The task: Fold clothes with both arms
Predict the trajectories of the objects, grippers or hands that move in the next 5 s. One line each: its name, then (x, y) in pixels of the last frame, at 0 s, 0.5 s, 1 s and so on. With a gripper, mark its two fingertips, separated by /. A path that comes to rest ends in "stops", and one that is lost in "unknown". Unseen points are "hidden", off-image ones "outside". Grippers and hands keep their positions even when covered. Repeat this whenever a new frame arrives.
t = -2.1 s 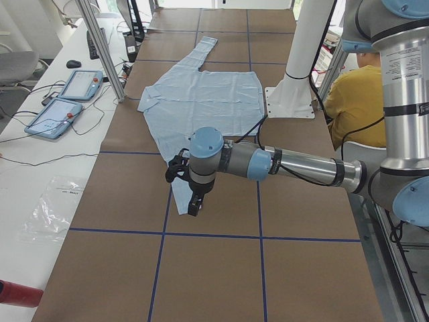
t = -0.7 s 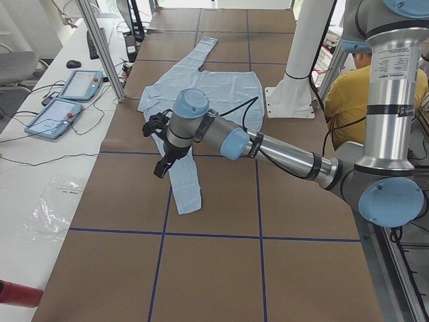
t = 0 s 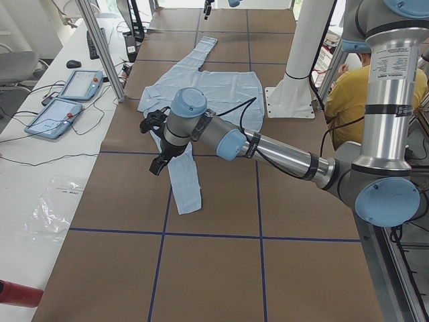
robot's left gripper: (157, 173)/(173, 157) (157, 173)/(173, 157) (158, 174)/(174, 158) (158, 175)/(175, 158) (158, 175)/(175, 159) (158, 176)/(175, 160) (158, 176)/(174, 160) (158, 176)/(174, 159) (158, 177)/(174, 161) (159, 179)/(175, 162) (160, 181)/(176, 164)
robot's right gripper: (206, 18)/(205, 12) (207, 31)/(207, 27) (209, 39)/(209, 34) (212, 40)/(212, 36) (212, 41)/(212, 38) (211, 40)/(211, 40) (200, 36)/(200, 36) (183, 42)/(184, 42) (179, 64)/(179, 64) (185, 94)/(185, 94) (193, 105)/(192, 100)

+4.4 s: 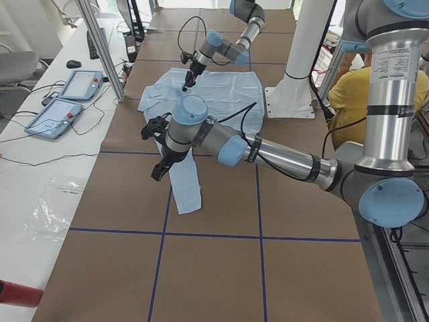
robot's left gripper: (158, 178)/(175, 162) (160, 181)/(175, 164) (158, 179)/(174, 162) (155, 179)/(171, 162) (169, 194)/(180, 177) (183, 207)/(189, 190) (192, 210)/(196, 197) (195, 209)/(199, 196) (196, 208)/(200, 198) (198, 205)/(198, 204) (195, 186)/(195, 186)
robot's right gripper: (183, 91)/(183, 91) (193, 105)/(192, 101) (187, 97)/(187, 87) (173, 66)/(175, 58) (180, 37)/(180, 31) (186, 24)/(186, 19) (188, 22)/(188, 17) stops

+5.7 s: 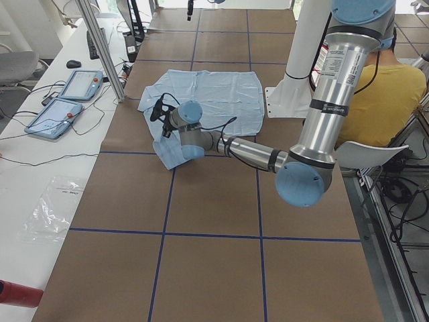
robot's left gripper: (164, 123)/(164, 123) (174, 80)/(174, 80) (192, 69)/(192, 69) (201, 77)/(203, 69) (201, 85)/(206, 72) (198, 100)/(205, 88) (212, 116)/(218, 102) (237, 130)/(240, 116) (250, 135)/(251, 125) (253, 136)/(254, 129) (253, 131)/(253, 130)
robot's right gripper: (189, 21)/(189, 16) (189, 22)/(189, 16) (188, 22)/(188, 16) (188, 22)/(188, 16) (189, 27)/(190, 21) (200, 41)/(202, 35) (225, 53)/(227, 47) (238, 62)/(239, 55) stops

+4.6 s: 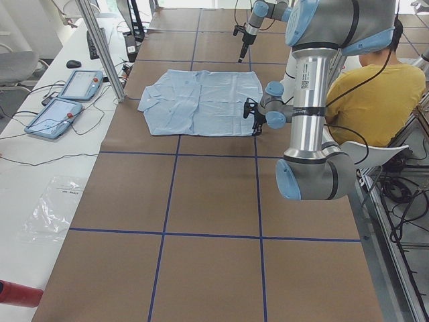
light blue shirt: (201, 103) (201, 103) (201, 103) (201, 103) (201, 103) (201, 103) (204, 100) (209, 96) (211, 93) (207, 95) (203, 97)
robot's left gripper: (253, 136)/(254, 129) (253, 130)/(253, 130) (253, 128)/(253, 128) (250, 127)/(250, 127) (248, 127)/(248, 127) (248, 127)/(248, 127) (248, 126)/(248, 126) (251, 117)/(251, 117) (270, 94)/(270, 94) (260, 88)/(260, 88) (215, 85)/(215, 85)
robot's right gripper: (239, 63)/(241, 56) (241, 64)/(243, 57) (246, 66)/(247, 60) (250, 71)/(251, 65) (251, 73)/(253, 69) (252, 75)/(253, 72) (252, 75)/(252, 74) (255, 64)/(255, 64) (263, 44)/(263, 44) (252, 39)/(252, 39) (225, 32)/(225, 32)

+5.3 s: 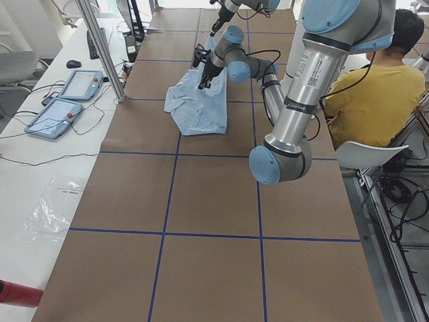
light blue shirt: (200, 99) (199, 100) (198, 101) (198, 101) (198, 101) (198, 101) (198, 101) (198, 103) (193, 111) (176, 125) (167, 132)
robot's left gripper: (198, 90)/(198, 90) (179, 112)/(179, 112) (176, 121)/(176, 121) (177, 121)/(179, 115) (193, 128)/(197, 115) (212, 133)/(215, 119) (218, 128)/(219, 125) (219, 131)/(219, 131) (177, 144)/(177, 144) (128, 139)/(129, 139) (111, 135)/(113, 132)
robot's right gripper: (210, 38)/(210, 38) (192, 57)/(192, 57) (188, 64)/(188, 64) (186, 63)/(188, 60) (187, 59)/(192, 52) (187, 59)/(192, 52) (187, 59)/(192, 52) (188, 59)/(192, 52) (188, 60)/(193, 53) (189, 60)/(193, 54) (187, 64)/(192, 58)

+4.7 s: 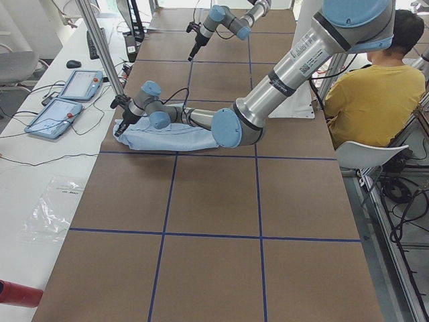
light blue shirt: (169, 131) (166, 133) (165, 134) (165, 134) (165, 134) (165, 134) (165, 134) (165, 134) (173, 126) (184, 116) (194, 107)
robot's left gripper: (120, 136)/(120, 136) (111, 135)/(117, 129) (121, 137)/(131, 125) (125, 140)/(134, 127) (126, 141)/(135, 128) (126, 141)/(135, 129) (126, 143)/(136, 130) (128, 143)/(137, 131) stops
robot's right gripper: (189, 60)/(194, 54) (183, 71)/(189, 65) (178, 90)/(188, 85) (179, 100)/(187, 96) (178, 103)/(185, 100) (179, 105)/(185, 102) (179, 106)/(185, 104) (180, 107)/(184, 105) (187, 102)/(188, 102) (201, 86)/(201, 86) (206, 82)/(207, 81)

